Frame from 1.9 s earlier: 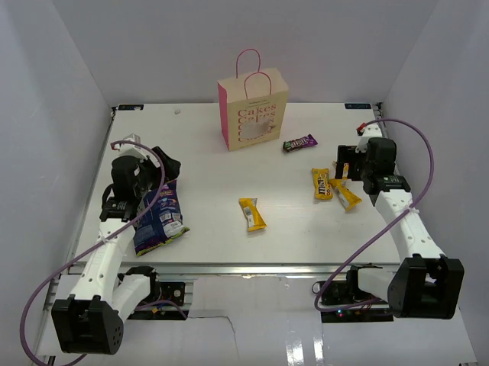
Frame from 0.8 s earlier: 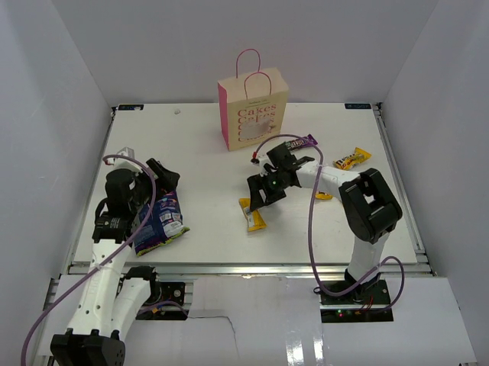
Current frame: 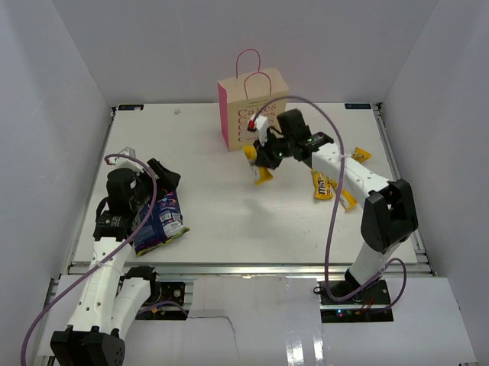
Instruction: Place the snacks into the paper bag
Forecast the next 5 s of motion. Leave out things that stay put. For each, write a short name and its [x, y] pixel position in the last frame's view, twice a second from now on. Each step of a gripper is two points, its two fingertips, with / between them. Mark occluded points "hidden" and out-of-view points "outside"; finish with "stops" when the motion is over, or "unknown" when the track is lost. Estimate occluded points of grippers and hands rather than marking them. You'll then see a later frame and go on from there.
yellow snack packet with white label: [258, 165] [267, 31] [267, 62] hidden hidden hidden hidden hidden hidden hidden hidden
large blue-purple snack bag: [159, 218] [159, 218] [159, 218] [159, 218] [159, 218] [159, 218] [168, 211] [196, 190] [221, 181] [230, 200] [230, 204]
brown candy bar: hidden hidden hidden [164, 172] hidden hidden hidden hidden [173, 162] hidden hidden
robot's left gripper: [159, 186]/[178, 175] [160, 186]/[179, 175] [161, 185]/[180, 174] [156, 203]/[172, 184] [160, 199]/[181, 187] [155, 204]/[174, 200] [162, 202]/[171, 202] [199, 158]/[204, 158] [222, 165]/[226, 167] [233, 185]/[236, 188] [232, 187]/[235, 190]
robot's right gripper: [256, 163]/[256, 163] [268, 31]/[269, 30] [267, 60]/[272, 54] [271, 73]/[290, 55] [297, 165]/[311, 147] [298, 187]/[311, 171] [299, 188]/[312, 172] [299, 188]/[312, 172] [286, 182]/[284, 154] [247, 182]/[236, 156] [248, 204]/[234, 182]

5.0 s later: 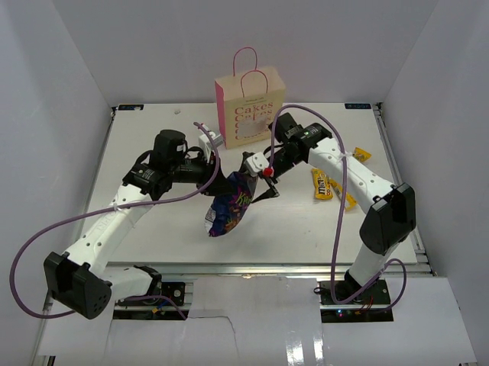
large blue-purple snack bag: [231, 204] [226, 205] [228, 172] [201, 71] [223, 54] [239, 55] [255, 58] [258, 63] [258, 68] [267, 90] [263, 94]
paper bag with pink handles: [250, 108] [250, 108] [250, 108] [250, 108] [250, 108] [250, 107] [251, 107] [251, 107] [252, 107] [263, 104] [261, 105]
robot's left gripper: [232, 186]/[235, 189] [229, 189]/[232, 192] [178, 142]/[201, 157] [171, 155]/[195, 165] [170, 161]/[193, 170] [175, 165]/[198, 173] [177, 167]/[199, 175] [178, 169]/[200, 177] [180, 169]/[201, 177] [181, 169]/[203, 177] [182, 167]/[205, 171]
robot's right gripper: [250, 203]/[235, 179] [237, 193]/[236, 192] [240, 161]/[239, 158] [220, 62]/[222, 59] [241, 45]/[243, 42] [276, 39]/[278, 36] [275, 49]/[276, 47] [277, 53]/[279, 50] [276, 53]/[278, 50] [272, 50]/[278, 41] [263, 55]/[274, 38]

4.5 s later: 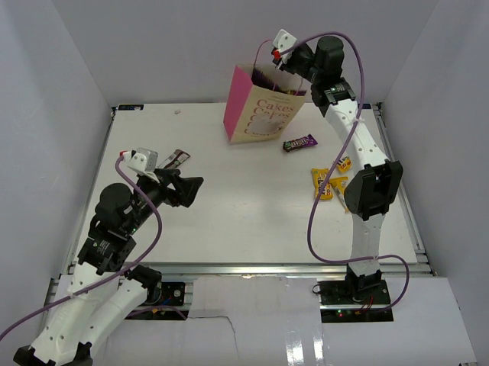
large blue-purple snack bag: [267, 90] [263, 94] [260, 97] [256, 101] [256, 101] [256, 101] [256, 101] hidden [256, 101] stops
brown candy bar: [173, 162] [173, 162] [173, 162] [173, 161] [200, 119] [228, 76] [243, 53] hidden hidden hidden hidden
yellow M&M's packet: [352, 160] [352, 160] [352, 160] [352, 160] [352, 160] [352, 160] [352, 160] [352, 160] [352, 160] [353, 160] [337, 123]
robot's left gripper: [181, 169]/[203, 177] [182, 167]/[205, 173] [165, 157]/[189, 154] [167, 159]/[185, 163] [175, 160]/[176, 160] [210, 80]/[211, 80] [242, 67]/[246, 68] [225, 67]/[242, 68] [175, 151]/[198, 150] [176, 191]/[194, 187] [182, 195]/[200, 190]
robot's right gripper: [273, 51]/[278, 43] [263, 54]/[273, 38] [304, 137]/[317, 118] [307, 185]/[315, 167] [306, 187]/[314, 170] [306, 187]/[313, 171] [307, 186]/[316, 169] [329, 171]/[351, 168] [343, 162]/[363, 172] [345, 158]/[353, 163] [342, 141]/[343, 141]

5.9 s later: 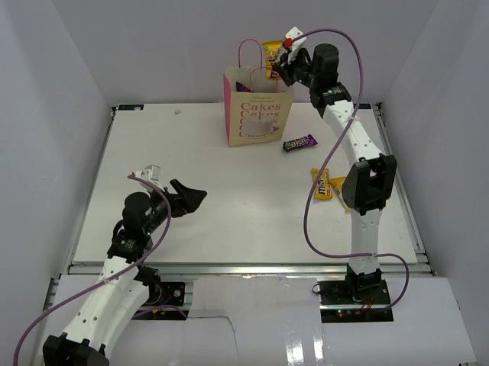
yellow snack packet with white label: [345, 194] [345, 194] [345, 194] [345, 192] [345, 187] [307, 123] [268, 60] hidden hidden hidden hidden
robot's left gripper: [188, 195]/[205, 192] [193, 198]/[209, 194] [196, 200]/[213, 197] [199, 197]/[215, 194] [198, 195]/[214, 192] [202, 201]/[217, 196] [205, 198]/[219, 194] [246, 186]/[262, 185] [296, 182]/[315, 181] [309, 183]/[326, 180] [318, 186]/[327, 184]
robot's right gripper: [274, 65]/[275, 65] [271, 73]/[283, 62] [315, 167]/[332, 156] [337, 197]/[354, 188] [344, 192]/[347, 190] [306, 94]/[309, 91] [263, 68]/[269, 65] [281, 81]/[298, 70] [344, 168]/[360, 164] [341, 176]/[355, 173] [339, 179]/[353, 177]

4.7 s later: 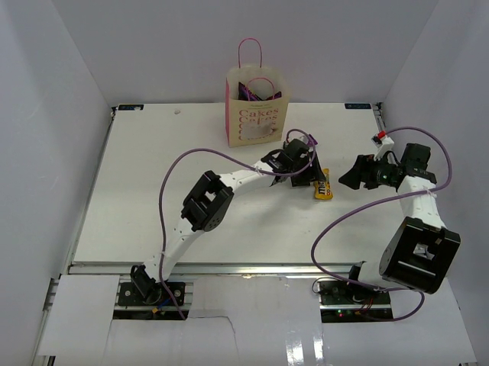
yellow M&M's packet: [322, 184] [327, 186] [315, 188] [283, 135] [244, 52] [256, 95] hidden hidden hidden hidden hidden
purple M&M's packet: [300, 143] [300, 143] [300, 143] [300, 143] [300, 143] [300, 143] [300, 143] [299, 143] [298, 142] [308, 142] [291, 73]
robot's left gripper: [310, 183]/[325, 180] [321, 188]/[326, 187] [316, 194]/[316, 194] [293, 151]/[293, 151] [241, 55]/[241, 55] [233, 69]/[251, 70] [197, 100]/[221, 101] [172, 185]/[193, 180] [176, 191]/[195, 184] [178, 191]/[197, 183] [182, 190]/[201, 186]
robot's right gripper: [339, 179]/[354, 177] [340, 179]/[353, 177] [340, 179]/[354, 178] [340, 182]/[353, 180] [336, 184]/[349, 182] [329, 179]/[342, 177] [299, 136]/[315, 141] [299, 133]/[313, 144] [297, 137]/[306, 146] [310, 142]/[311, 142] [304, 55]/[305, 55]

